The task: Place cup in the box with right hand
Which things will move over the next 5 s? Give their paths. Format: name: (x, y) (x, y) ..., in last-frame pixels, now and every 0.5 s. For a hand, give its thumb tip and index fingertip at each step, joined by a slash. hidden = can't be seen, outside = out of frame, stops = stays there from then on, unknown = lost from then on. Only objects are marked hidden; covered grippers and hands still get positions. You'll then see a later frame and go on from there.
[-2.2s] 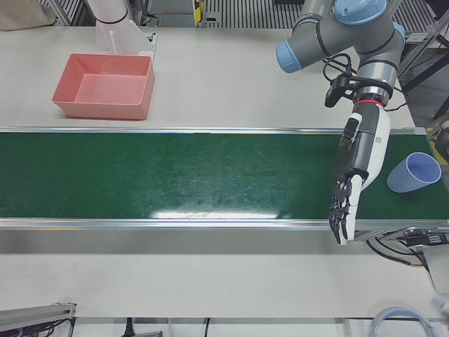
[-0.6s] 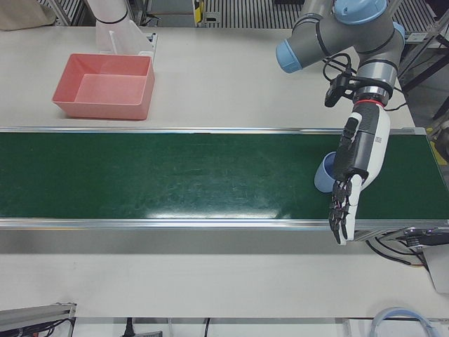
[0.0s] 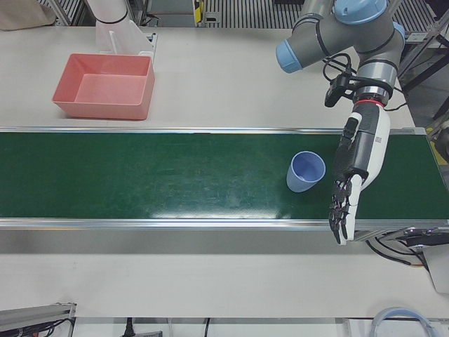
blue plastic cup: (306, 171) (282, 171) (258, 171) (233, 171) (208, 171) (182, 171) (156, 171) (132, 170) (108, 170) (82, 170) (57, 170)

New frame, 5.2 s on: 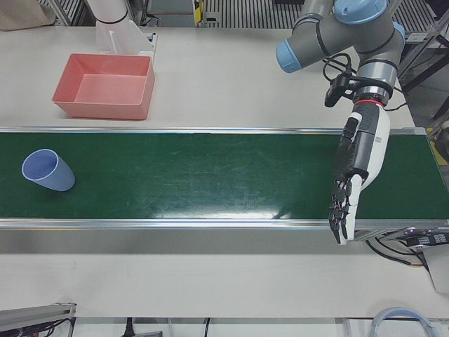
blue plastic cup: (48, 170) (25, 170) hidden hidden hidden hidden hidden hidden hidden hidden hidden

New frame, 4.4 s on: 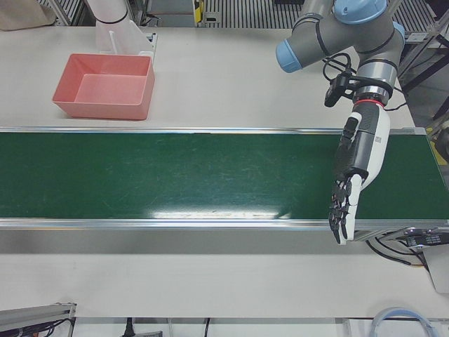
blue plastic cup: hidden hidden hidden hidden hidden hidden hidden hidden (64, 46) (75, 61) (91, 86)
left robot hand: outside outside outside outside outside outside outside outside (64, 27)/(82, 41) (68, 18)/(86, 48) (59, 10)/(85, 48)

